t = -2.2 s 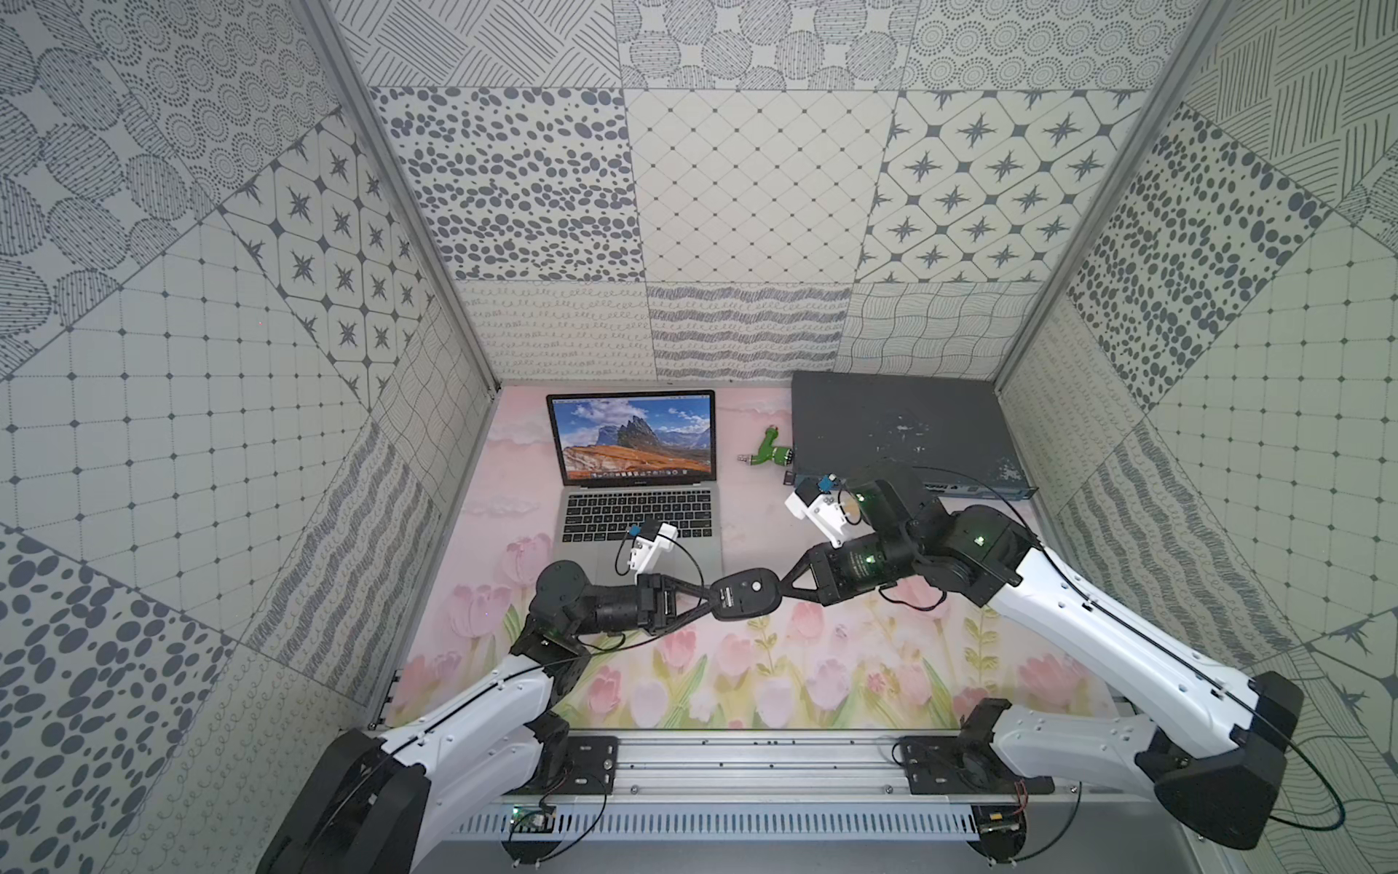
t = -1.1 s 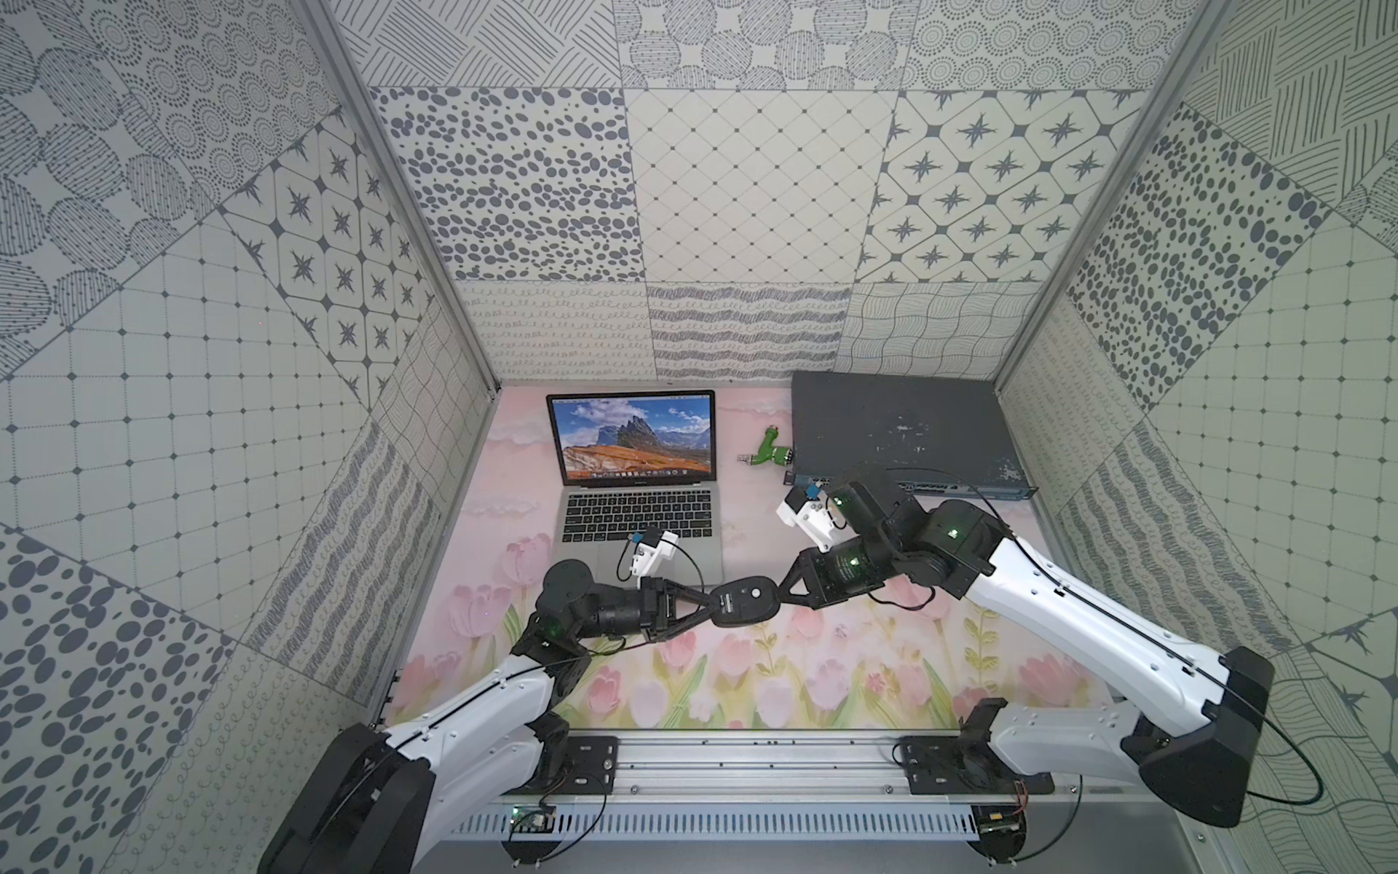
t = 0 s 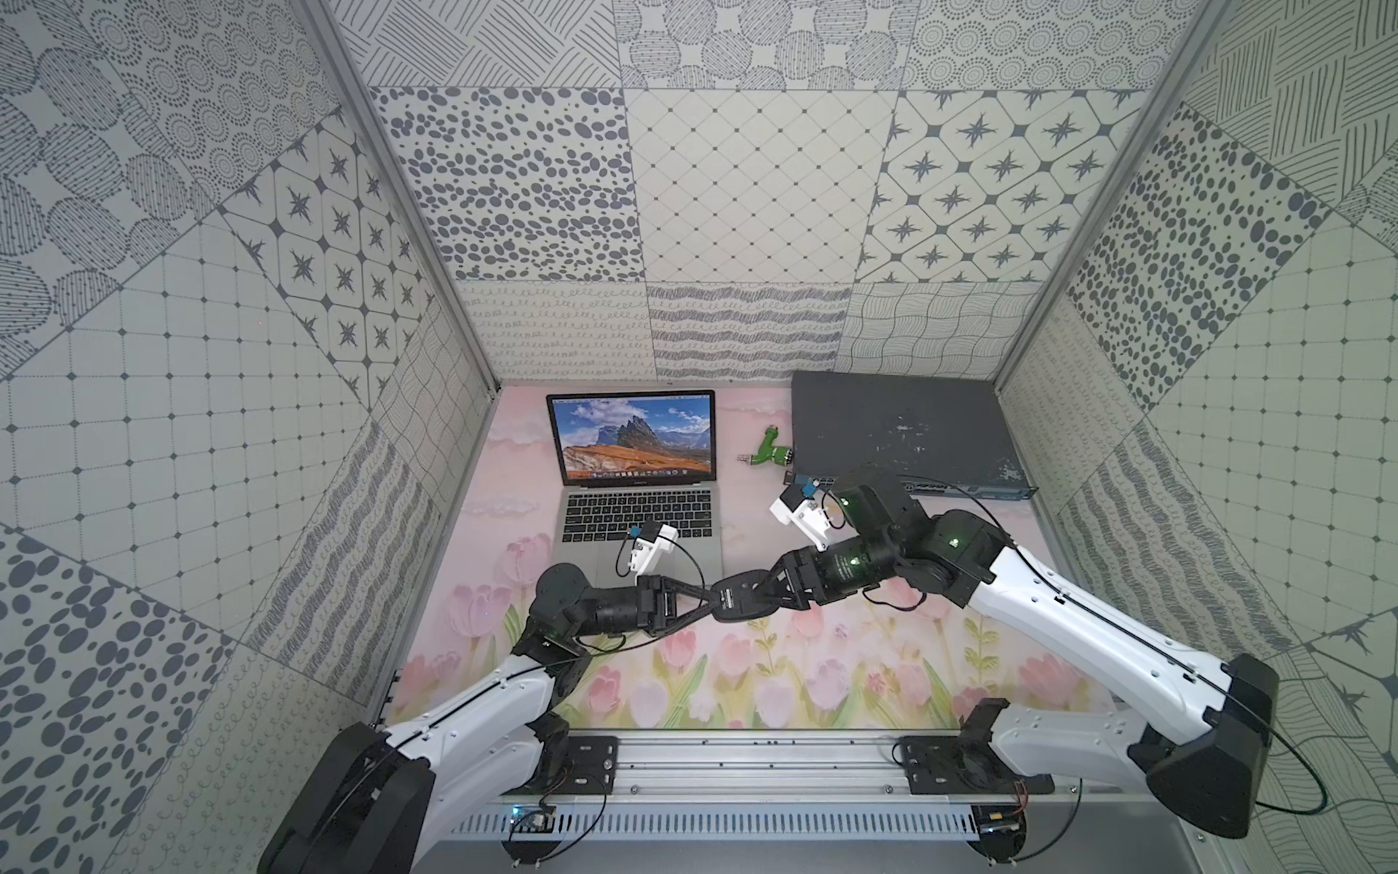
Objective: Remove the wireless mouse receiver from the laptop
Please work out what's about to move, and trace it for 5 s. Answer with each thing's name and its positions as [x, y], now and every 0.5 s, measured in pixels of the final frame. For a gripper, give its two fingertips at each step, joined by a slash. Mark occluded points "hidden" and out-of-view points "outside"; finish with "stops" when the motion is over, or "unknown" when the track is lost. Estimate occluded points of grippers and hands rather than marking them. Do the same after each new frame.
robot's right gripper: [754, 597]/[777, 593] [758, 599]/[771, 597] [759, 599]/[770, 597] [757, 599]/[769, 597] [754, 595]/[776, 591] [789, 591]/[796, 590] [782, 592]/[783, 592] stops

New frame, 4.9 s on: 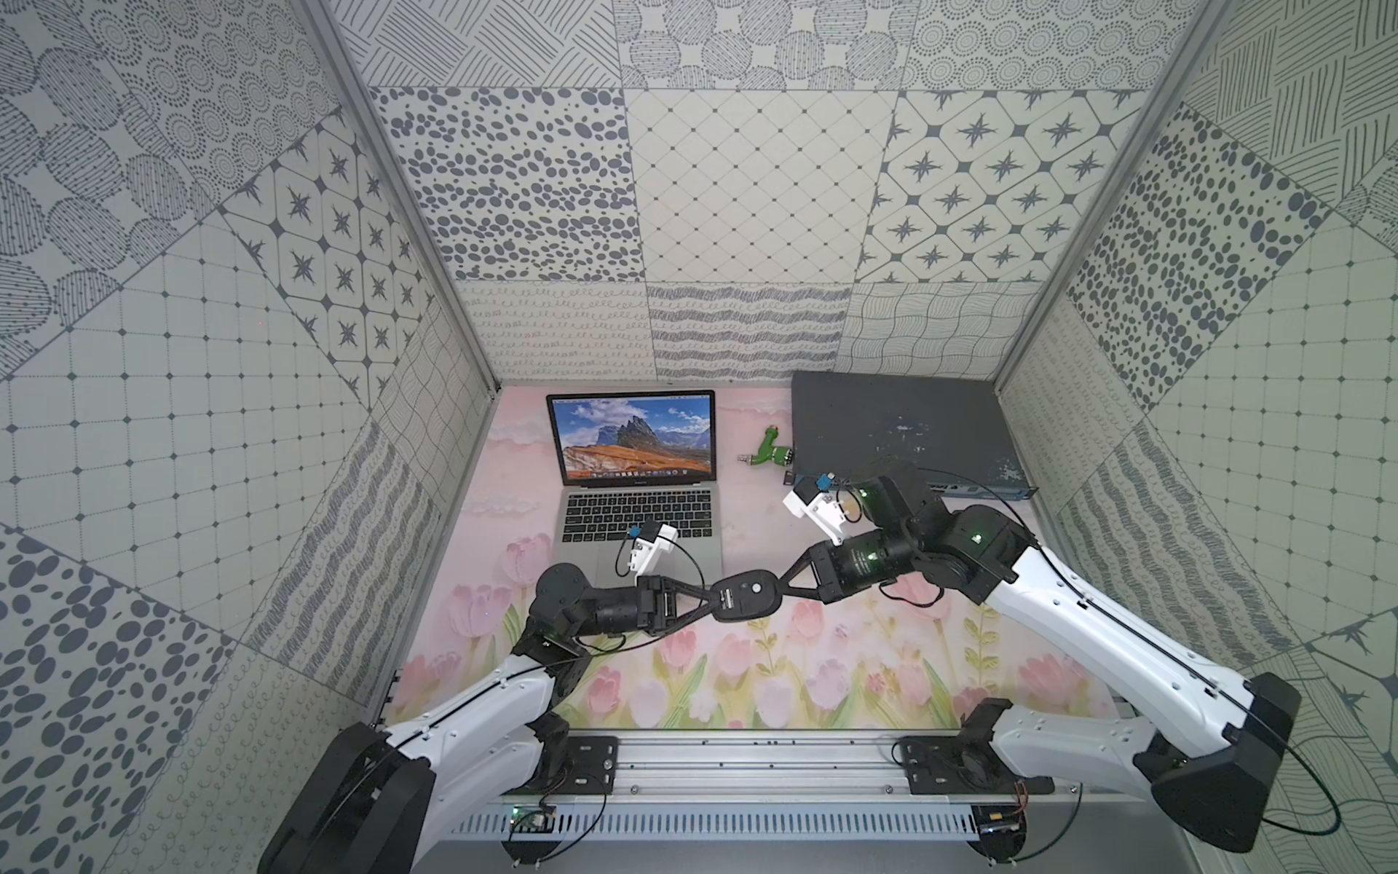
black wireless mouse: [745, 594] [745, 594] [745, 593] [749, 578] [756, 549] [766, 553] [773, 555] [773, 554] [770, 553] [764, 553] [759, 568]
robot's left gripper: [719, 604]/[718, 602] [719, 603]/[718, 601] [718, 600]/[717, 598] [718, 583]/[718, 583] [730, 551]/[730, 553] [743, 552]/[743, 555] [745, 557]/[744, 559] [744, 557]/[743, 560] [736, 551]/[733, 566] [670, 551]/[695, 552] [642, 595]/[679, 587]
robot's right gripper: [777, 590]/[778, 590] [767, 596]/[773, 594] [773, 569]/[797, 559] [767, 577]/[787, 569] [793, 547]/[805, 547] [789, 556]/[804, 544] [776, 561]/[786, 549] [770, 558]/[777, 551] [770, 553]/[777, 546] [767, 545]/[780, 532] [764, 549]/[773, 532]

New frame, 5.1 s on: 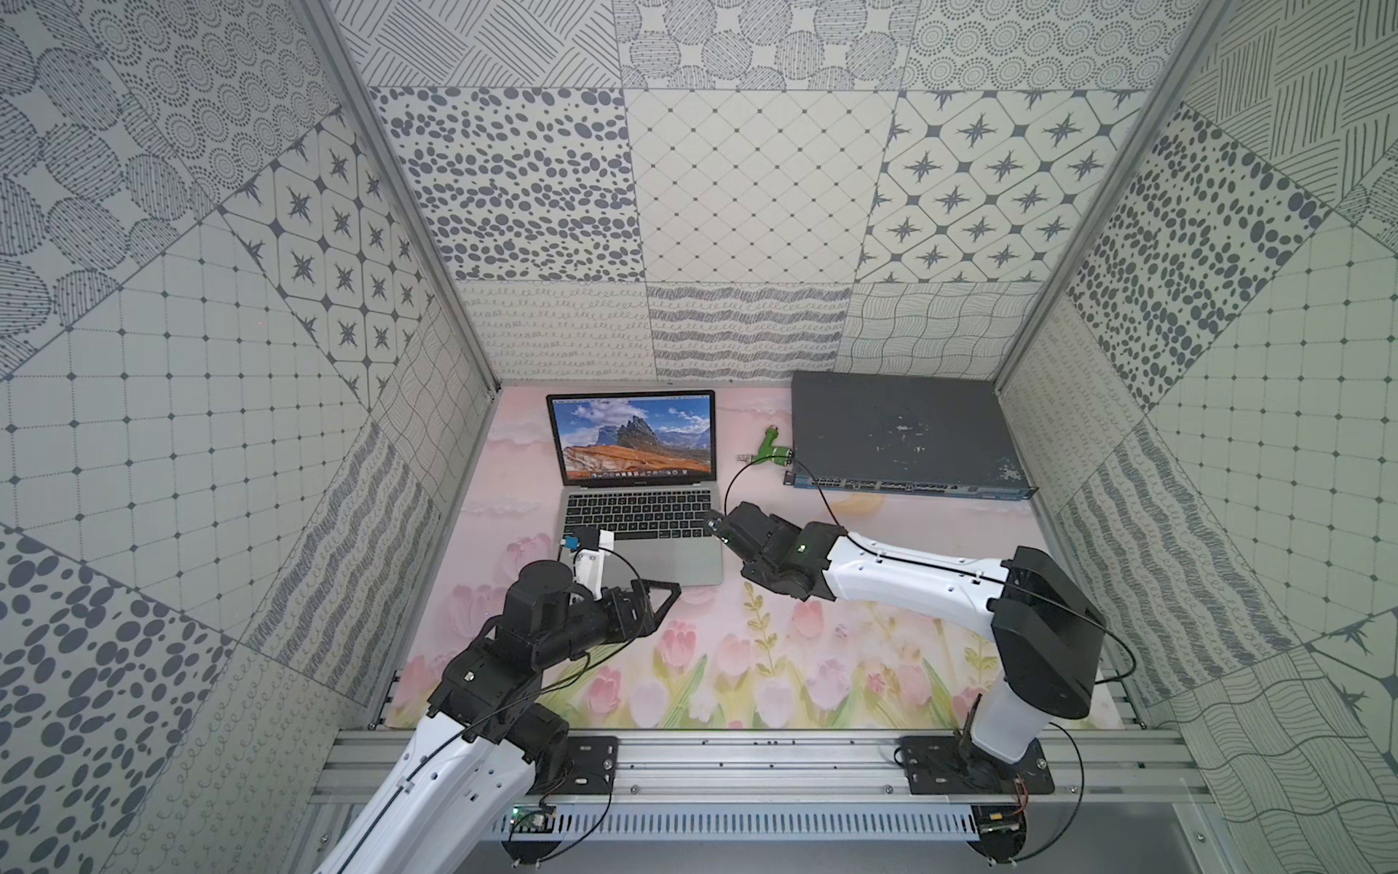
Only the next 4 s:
robot's left gripper: [641, 597]/[678, 589] [638, 604]/[676, 596] [638, 605]/[676, 597] [638, 606]/[677, 597] [636, 604]/[675, 597] [602, 558]/[654, 560] [576, 540]/[626, 544] [583, 506]/[631, 512] unknown
robot's right gripper: [762, 548]/[771, 531] [757, 564]/[762, 547] [755, 582]/[760, 557] [751, 599]/[758, 563] [739, 599]/[755, 548] [848, 497]/[901, 485] [906, 512]/[958, 518] [904, 490]/[955, 496] unknown

